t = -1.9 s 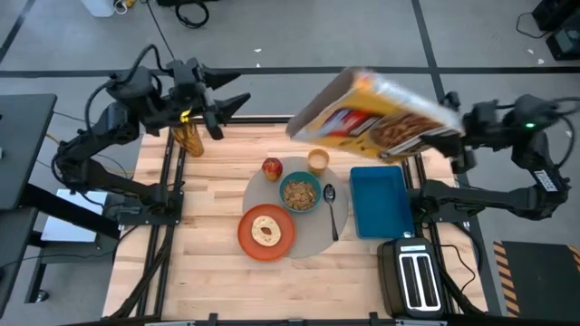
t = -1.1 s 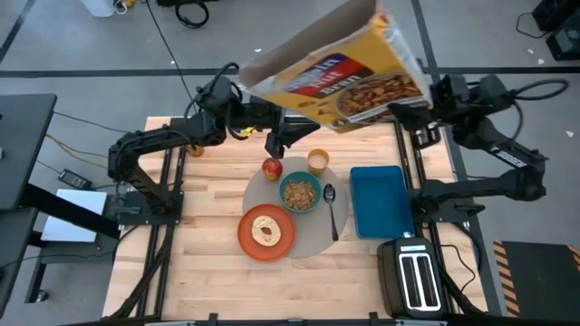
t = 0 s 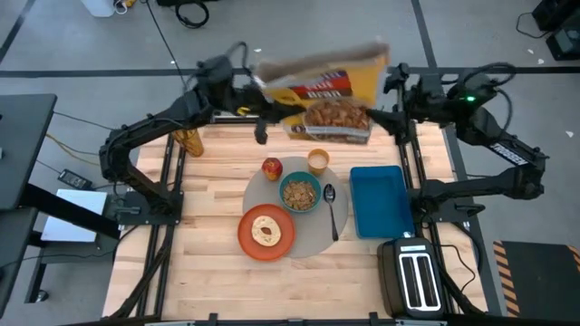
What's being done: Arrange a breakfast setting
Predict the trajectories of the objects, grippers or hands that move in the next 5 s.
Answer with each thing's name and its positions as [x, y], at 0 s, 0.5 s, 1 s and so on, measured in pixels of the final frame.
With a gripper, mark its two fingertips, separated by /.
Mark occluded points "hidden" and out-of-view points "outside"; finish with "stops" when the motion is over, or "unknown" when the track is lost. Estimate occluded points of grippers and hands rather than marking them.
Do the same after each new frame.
yellow cereal box: [324, 93] [337, 95] [350, 96] [360, 101] [367, 108] [374, 113] [374, 115] [376, 117] stops
robot's left gripper: [305, 109]/[305, 110] [314, 125]/[313, 128] [293, 106]/[293, 119] [258, 105]/[261, 117] [265, 107]/[269, 120] [265, 107]/[269, 119] [266, 109]/[270, 122] [267, 108]/[271, 121] [277, 111]/[280, 123] [274, 114]/[274, 119] [261, 143]/[261, 144]
robot's right gripper: [365, 109]/[363, 82] [343, 105]/[342, 88] [344, 97]/[344, 96] [374, 105]/[375, 104] [371, 113]/[373, 112] [370, 112]/[380, 106] [371, 105]/[388, 96] [376, 96]/[391, 87] [374, 99]/[384, 86] [359, 140]/[358, 136] [362, 157]/[361, 153]

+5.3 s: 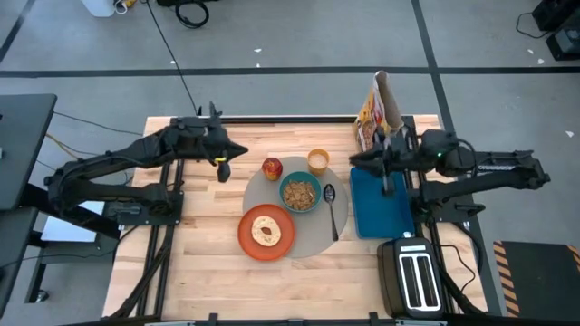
robot's left gripper: [248, 148]/[249, 149] [244, 160]/[244, 161] [228, 168]/[228, 169] [222, 182]/[222, 183] [228, 190]/[228, 191] stops
robot's right gripper: [350, 159]/[349, 155] [375, 167]/[374, 163] [382, 168]/[381, 164] [367, 181]/[367, 177] [362, 185]/[362, 182] stops

